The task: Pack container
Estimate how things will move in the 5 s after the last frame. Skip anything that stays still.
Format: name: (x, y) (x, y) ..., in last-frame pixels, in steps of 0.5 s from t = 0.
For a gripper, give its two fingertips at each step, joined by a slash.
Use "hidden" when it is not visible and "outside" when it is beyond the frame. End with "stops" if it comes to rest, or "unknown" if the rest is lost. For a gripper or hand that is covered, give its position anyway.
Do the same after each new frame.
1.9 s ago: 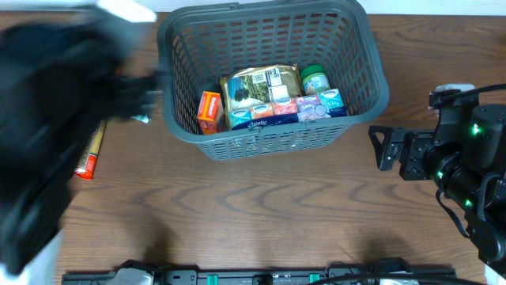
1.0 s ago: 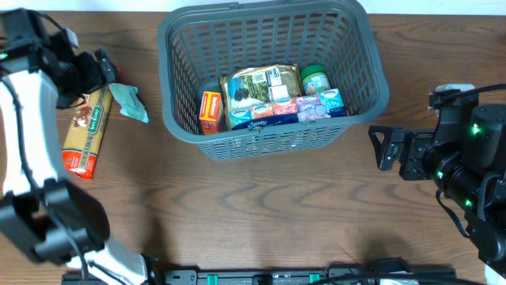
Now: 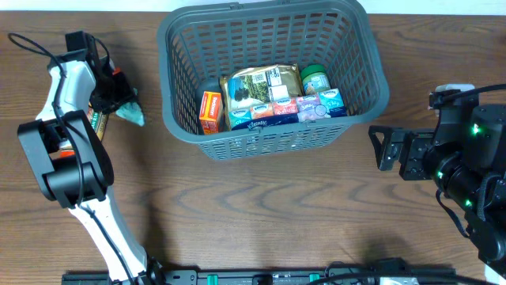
small teal packet: (127, 108) (126, 112) (117, 37) (180, 50) (205, 83) (210, 83) stops
robot's left gripper: (126, 100)/(138, 94) (129, 99)/(130, 98) (88, 6)/(91, 6) (174, 38)/(178, 39) (117, 33)/(170, 38) outside/(41, 67) (22, 97)/(63, 83) (50, 104)/(79, 97) (69, 103)/(95, 99) (84, 103)/(111, 101) (88, 101)/(118, 102)

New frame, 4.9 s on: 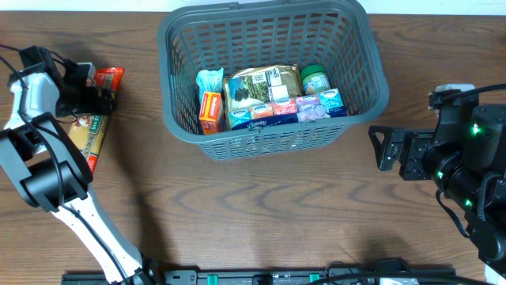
spaghetti packet with orange ends: (92, 123) (91, 121) (92, 116) (41, 68) (99, 20) (166, 15) (213, 19) (231, 38) (245, 57) (254, 76) (258, 83)
robot's left gripper: (88, 101)/(118, 102) (95, 100)/(107, 101) (96, 95)/(99, 95) (25, 36)/(27, 34) outside outside outside (243, 11)/(245, 17) (250, 36)/(251, 42) outside (29, 85)/(101, 106)

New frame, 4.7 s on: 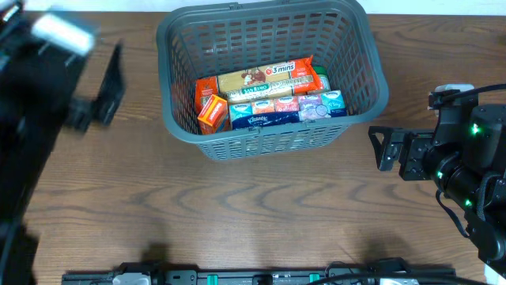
robot's left gripper: (14, 2)/(100, 45) (41, 114)/(109, 131) (48, 147)/(113, 160) (78, 188)/(134, 190) (118, 179)/(161, 181) (133, 174)/(171, 176) stops
robot's right gripper: (377, 128)/(431, 128) (377, 128)/(431, 128) (377, 129)/(431, 128) (377, 128)/(431, 128) (377, 128)/(431, 128) (377, 128)/(431, 128) (377, 129)/(431, 128) (377, 129)/(431, 128) (378, 128)/(432, 128) (351, 158)/(399, 152) (338, 184)/(378, 180)

